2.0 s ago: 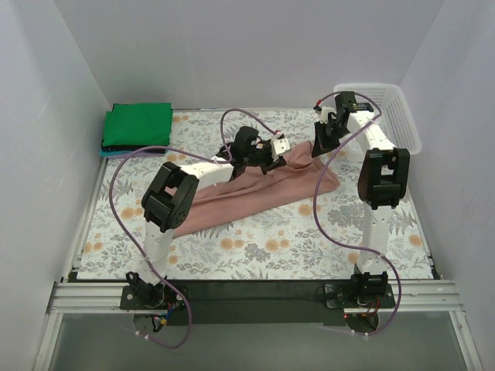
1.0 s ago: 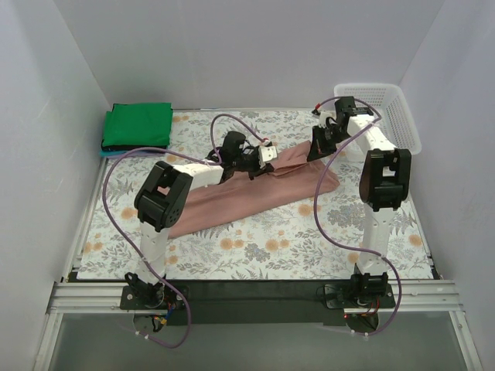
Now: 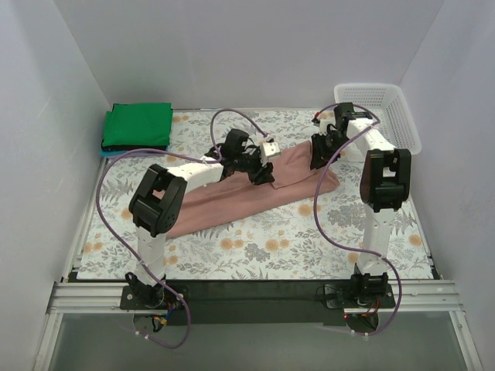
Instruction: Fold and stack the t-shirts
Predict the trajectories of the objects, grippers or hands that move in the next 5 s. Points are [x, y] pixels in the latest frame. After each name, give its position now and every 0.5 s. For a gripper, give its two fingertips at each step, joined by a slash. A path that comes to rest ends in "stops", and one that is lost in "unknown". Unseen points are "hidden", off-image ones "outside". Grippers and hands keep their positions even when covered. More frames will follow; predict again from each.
pink printed t-shirt: [244, 192] [244, 192] [235, 191] [237, 198] [239, 202] [242, 203] [247, 205] [253, 206] [253, 206] [253, 206] [254, 201]
robot's left gripper: [272, 172]/[275, 180] [218, 158]/[223, 163] [190, 196]/[194, 200] [213, 234]/[214, 240] [232, 225]/[233, 231] [208, 215]/[211, 220] [224, 234]/[225, 239] [239, 225]/[240, 230] [248, 171]/[252, 173] [238, 173]/[242, 173] [241, 163]/[245, 162]
robot's right gripper: [311, 168]/[316, 168] [301, 172]/[303, 171] [296, 175]/[298, 174] [274, 152]/[278, 150] [282, 132]/[288, 129] [268, 177]/[269, 177] [265, 168]/[266, 168] [266, 157]/[269, 155] [265, 137]/[269, 135] [270, 150]/[271, 150] [270, 144]/[272, 143]

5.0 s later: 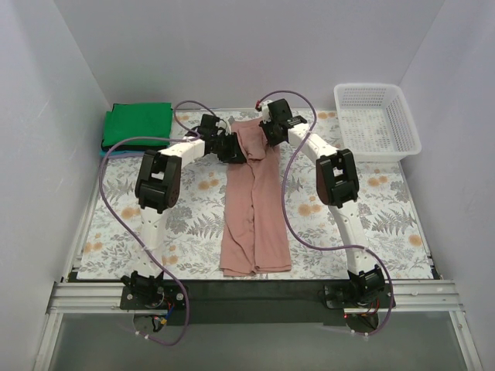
pink printed t-shirt: [254, 201] [252, 194] [252, 194] [253, 189] [255, 183] stops
robot's left gripper: [241, 162]/[245, 161] [232, 157]/[236, 156] [237, 173]/[241, 171] [240, 165]/[244, 163] [235, 153]/[240, 151] [219, 161]/[228, 171] [226, 236]/[228, 254] [234, 238]/[234, 256] [237, 243]/[236, 259] [239, 246]/[239, 255] [234, 251]/[234, 253]
robot's right gripper: [270, 142]/[272, 142] [270, 128]/[279, 123] [263, 162]/[267, 160] [258, 159]/[263, 158] [259, 154]/[267, 152] [282, 171]/[290, 157] [296, 236]/[294, 220] [291, 245]/[287, 231] [287, 238]/[287, 238] [287, 238]/[287, 238] [290, 242]/[290, 242]

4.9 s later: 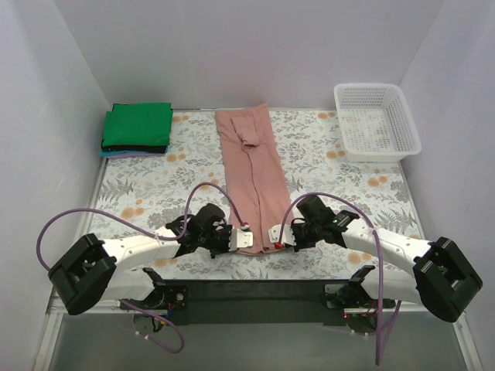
pink printed t-shirt: [254, 182] [253, 185] [251, 174] [251, 165] [250, 161] [249, 159] [249, 159] [249, 159] [249, 159] [249, 159] [245, 174]
robot's left gripper: [235, 249]/[235, 251] [236, 250]/[236, 252] [229, 211]/[230, 213] [225, 171]/[226, 173] [224, 164]/[225, 166] [221, 158]/[223, 163] [217, 154]/[225, 166] [232, 197]/[236, 210] [231, 199]/[233, 210] [232, 202]/[232, 203] [231, 194]/[232, 196]
robot's right gripper: [291, 242]/[291, 242] [287, 241]/[287, 241] [283, 207]/[283, 207] [277, 171]/[277, 171] [274, 164]/[274, 164] [271, 160]/[271, 150] [282, 163]/[284, 146] [278, 198]/[277, 190] [280, 204]/[279, 198] [280, 198]/[280, 198] [280, 178]/[280, 178]

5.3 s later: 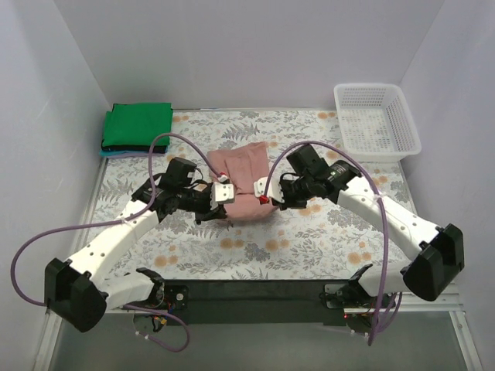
pink printed t-shirt: [242, 183] [243, 205] [240, 205] [243, 224] [244, 228] [244, 227] [245, 228] [245, 229] [245, 228] [245, 225] [244, 222]
robot's left gripper: [227, 214]/[227, 216] [216, 197]/[216, 198] [213, 189]/[214, 190] [215, 222]/[216, 223] [217, 202]/[222, 210] [237, 210]/[240, 218] [241, 218]/[242, 219] [242, 218]/[242, 219] [242, 213]/[242, 214] [243, 191]/[243, 193] [242, 192]/[242, 193]
robot's right gripper: [280, 204]/[280, 204] [272, 191]/[272, 191] [265, 193]/[265, 193] [268, 218]/[268, 218] [259, 193]/[259, 188] [253, 199]/[254, 197] [262, 212]/[263, 211] [242, 189]/[243, 188] [241, 205]/[242, 204] [241, 206]/[241, 205] [239, 188]/[240, 187]

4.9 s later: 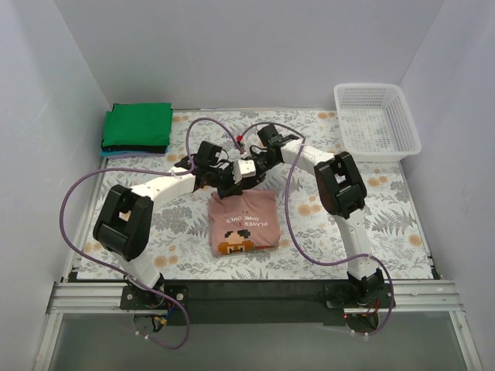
pink printed t-shirt: [244, 222] [243, 219] [241, 214] [241, 214] [241, 215] [243, 207] [245, 196] stops
robot's left gripper: [242, 192]/[242, 194] [239, 184]/[239, 186] [239, 184]/[240, 186] [233, 162]/[238, 168] [235, 202]/[242, 199] [224, 192]/[230, 181] [229, 197]/[234, 188] [232, 210]/[243, 198] [223, 195]/[233, 186] [230, 215]/[240, 203] [224, 207]/[232, 195]
robot's right gripper: [239, 192]/[240, 191] [241, 199]/[242, 198] [242, 192]/[245, 190] [275, 149]/[284, 144] [247, 196]/[254, 196] [250, 176]/[261, 177] [253, 185]/[260, 183] [251, 209]/[259, 210] [245, 199]/[253, 197] [247, 225]/[253, 228] [255, 210]/[261, 214]

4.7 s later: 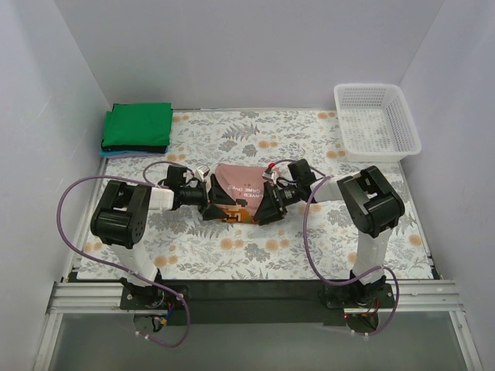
robot's left gripper: [226, 215]/[235, 203] [234, 188]/[241, 178] [237, 202]/[246, 187] [205, 163]/[219, 155] [153, 164]/[167, 147] [154, 188]/[166, 168] [155, 190]/[166, 170] [170, 212]/[178, 189] [194, 214]/[202, 191] [205, 202]/[213, 184] [209, 193]/[217, 179]
robot's right gripper: [253, 219]/[259, 223] [249, 184]/[254, 184] [254, 184]/[262, 190] [256, 169]/[267, 168] [227, 200]/[234, 183] [216, 228]/[219, 216] [216, 227]/[217, 221] [215, 217]/[215, 217] [210, 208]/[210, 208] [206, 202]/[206, 202] [205, 198]/[205, 198]

